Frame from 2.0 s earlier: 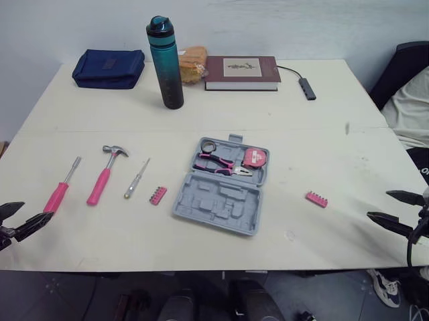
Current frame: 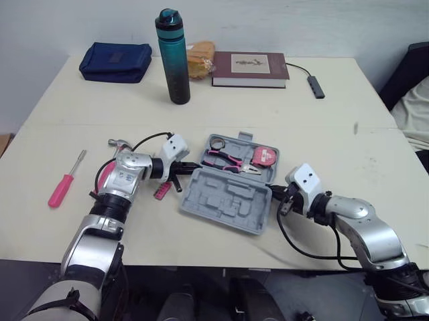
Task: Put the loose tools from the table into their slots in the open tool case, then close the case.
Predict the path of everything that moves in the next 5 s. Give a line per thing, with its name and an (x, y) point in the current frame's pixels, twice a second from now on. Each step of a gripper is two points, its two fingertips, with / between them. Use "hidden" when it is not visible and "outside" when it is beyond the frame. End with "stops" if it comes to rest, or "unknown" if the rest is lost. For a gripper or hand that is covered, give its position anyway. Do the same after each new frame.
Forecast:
grey tool case: (231, 184) (238, 197) (241, 203) (242, 205) stops
clear tester screwdriver: hidden (140, 174) (140, 174) (143, 176) (144, 177) (144, 177) (145, 176) (147, 172) (172, 170) (216, 177) (235, 196)
left gripper: (200, 165)/(202, 168) (202, 184)/(204, 187) (172, 191)/(179, 201) (97, 204)/(117, 215) (76, 195)/(105, 202) (88, 185)/(118, 190) (113, 178)/(139, 185) (132, 174)/(148, 181) (163, 173)/(167, 177) (202, 175)/(205, 182) (221, 190)/(222, 197)
right gripper: (266, 185)/(265, 188) (272, 192)/(273, 196) (303, 190)/(298, 200) (357, 190)/(343, 209) (362, 184)/(347, 209) (309, 171)/(300, 204) (266, 166)/(262, 204) (253, 167)/(249, 205) (258, 173)/(254, 211) (273, 186)/(268, 221) (282, 195)/(273, 227)

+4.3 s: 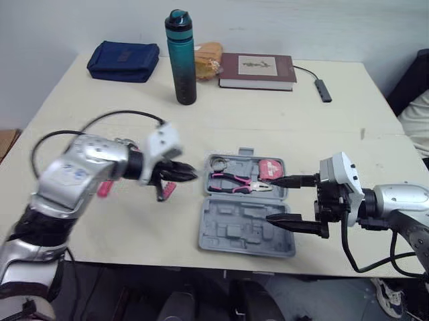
clear tester screwdriver: (208, 169) (227, 188) (240, 201) (241, 202) (241, 202) (240, 203) (240, 204) (240, 204) (236, 207) stops
left gripper: (194, 169)/(198, 176) (214, 184)/(216, 191) (226, 195)/(227, 201) (228, 197)/(228, 203) (230, 197)/(230, 203) (237, 184)/(238, 190) (239, 187)/(240, 191) (238, 198)/(239, 201) (235, 204)/(235, 207) (226, 198)/(227, 203) (147, 190)/(162, 205)
right gripper: (269, 182)/(265, 218) (278, 191)/(271, 225) (284, 197)/(274, 229) (285, 196)/(275, 228) (287, 195)/(276, 227) (286, 196)/(276, 227) (286, 196)/(276, 227) (287, 196)/(277, 227) (287, 197)/(276, 228) (292, 194)/(280, 224) (357, 198)/(339, 221)

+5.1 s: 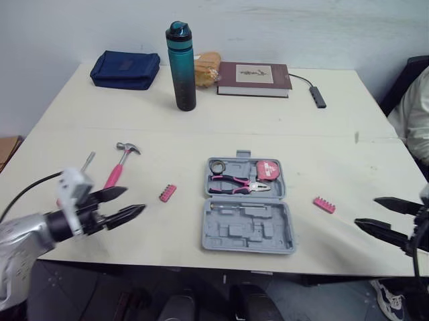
pink-handled hammer: (116, 171) (116, 171) (111, 173) (112, 172) (113, 170) (145, 179) (197, 195) (249, 211) (249, 215) (249, 219) (250, 221)
left gripper: (127, 189)/(146, 205) (76, 197)/(102, 209) (61, 197)/(92, 197) (78, 189)/(101, 191) (95, 182)/(109, 184) (132, 185)/(141, 190) (183, 195)/(188, 203) (233, 206)/(236, 216) (237, 202)/(239, 220) (241, 198)/(241, 223) (242, 206)/(242, 222)
right gripper: (373, 199)/(354, 221) (403, 205)/(381, 224) (349, 184)/(336, 210) (310, 175)/(302, 208) (271, 167)/(268, 207) (269, 175)/(267, 216) (291, 195)/(288, 233) (314, 215)/(309, 250) (311, 214)/(306, 249) (309, 213)/(304, 248) (307, 214)/(302, 249)

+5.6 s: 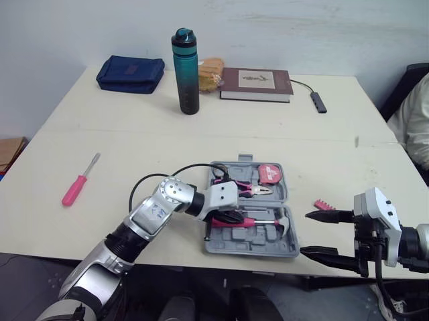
pink bit holder: hidden hidden hidden hidden (166, 193) (166, 193) (166, 193) (166, 193) (168, 192) (169, 191) (179, 198)
left gripper: (243, 216)/(243, 221) (243, 216)/(243, 221) (244, 219)/(244, 223) (207, 207)/(214, 217) (162, 193)/(177, 209) (123, 191)/(145, 206) (88, 199)/(117, 207) (53, 206)/(88, 208) (96, 196)/(126, 203) (139, 186)/(164, 199) (168, 190)/(187, 204)
right gripper: (304, 215)/(300, 250) (305, 215)/(300, 250) (305, 217)/(300, 251) (315, 210)/(307, 241) (329, 201)/(317, 229) (330, 191)/(319, 219) (325, 182)/(316, 210) (319, 172)/(312, 202) (304, 174)/(299, 209) (289, 177)/(286, 216) (283, 185)/(281, 226)

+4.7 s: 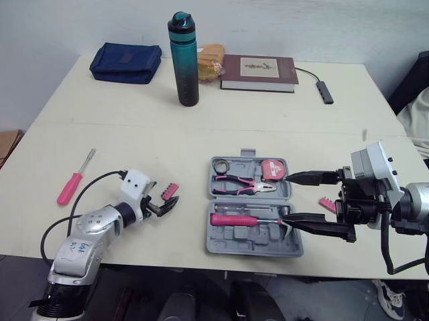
pink bit holder: (170, 191) (185, 203) (200, 215) (214, 227) (221, 230) stops
left gripper: (156, 182)/(179, 197) (176, 195)/(192, 209) (196, 207)/(204, 221) (216, 220)/(217, 233) (222, 223)/(224, 236) (218, 219)/(220, 241) (215, 215)/(216, 244) (220, 219)/(221, 230) (219, 223)/(219, 228) (185, 211)/(194, 223) (151, 187)/(169, 210)
right gripper: (284, 178)/(281, 219) (283, 189)/(281, 230) (282, 201)/(280, 242) (281, 213)/(280, 253) (282, 212)/(281, 252) (283, 211)/(281, 251) (283, 211)/(280, 251) (283, 211)/(280, 251) (284, 210)/(280, 248) (319, 204)/(306, 234) (366, 198)/(345, 217)

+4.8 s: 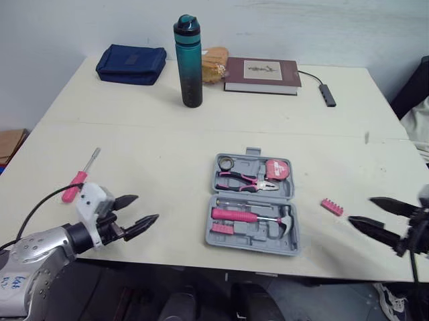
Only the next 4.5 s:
pink bit holder: (332, 207) (326, 203) (326, 203) (326, 203) (282, 216) (268, 221) (261, 224) (255, 228) (254, 233) (253, 234)
left gripper: (139, 196)/(160, 215) (170, 174)/(183, 204) (232, 174)/(231, 217) (237, 175)/(234, 223) (216, 207)/(210, 252) (212, 211)/(206, 255) (213, 209)/(208, 251) (214, 207)/(210, 248) stops
right gripper: (369, 199)/(348, 218) (361, 197)/(342, 216) (329, 198)/(315, 217) (328, 199)/(320, 208) (284, 209)/(281, 222) (269, 214)/(267, 227) (261, 217)/(259, 230) (254, 220)/(252, 233) (254, 225)/(254, 239) (253, 226)/(253, 240)

